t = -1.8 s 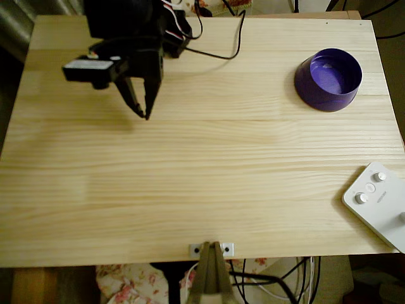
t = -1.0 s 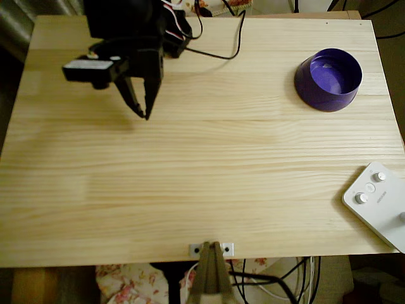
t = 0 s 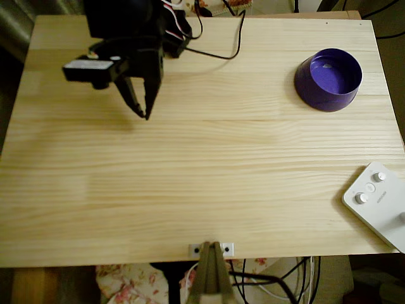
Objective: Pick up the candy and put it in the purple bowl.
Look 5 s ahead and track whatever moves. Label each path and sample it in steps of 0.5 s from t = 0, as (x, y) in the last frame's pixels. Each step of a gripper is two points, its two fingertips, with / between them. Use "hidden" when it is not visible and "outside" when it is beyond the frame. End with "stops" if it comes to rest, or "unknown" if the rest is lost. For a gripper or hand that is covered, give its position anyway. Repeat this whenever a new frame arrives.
wrapped candy: hidden hidden hidden hidden hidden (258, 69) (202, 134) stops
gripper: (147, 119)/(147, 119) (147, 119)/(147, 119) (147, 119)/(147, 119) (147, 119)/(147, 119) (147, 119)/(147, 119) (147, 119)/(147, 119) (147, 119)/(147, 119) (147, 119)/(147, 119) (147, 119)/(147, 119) (147, 119)/(147, 119) (158, 119)/(158, 119)

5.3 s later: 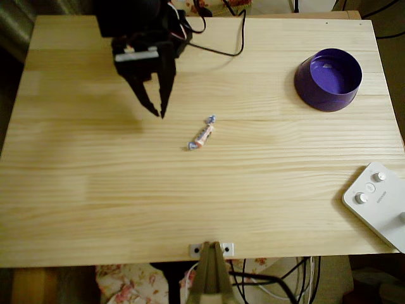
gripper: (161, 118)/(161, 118) (173, 93)/(173, 93) (207, 85)/(207, 85) (207, 118)/(207, 118) (200, 124)/(200, 124) (202, 129)/(189, 121) (206, 145)/(194, 134) (211, 137)/(201, 129) (204, 139)/(198, 134) (189, 125)/(183, 121) (206, 72)/(198, 70)

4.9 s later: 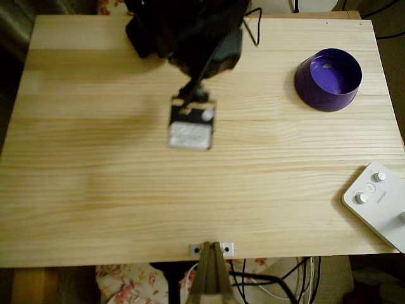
wrapped candy: hidden hidden (315, 6) (337, 26) (330, 58) (328, 68) (330, 71) (332, 75) stops
gripper: (199, 78)/(192, 76) (242, 40)/(234, 42) (304, 9)/(298, 15) (350, 16)/(345, 24) (331, 61)/(326, 66) (340, 57)/(334, 64) (330, 59)/(330, 59) (255, 93)/(255, 93) (146, 120)/(146, 120) (145, 112)/(145, 112) (145, 114)/(145, 114)

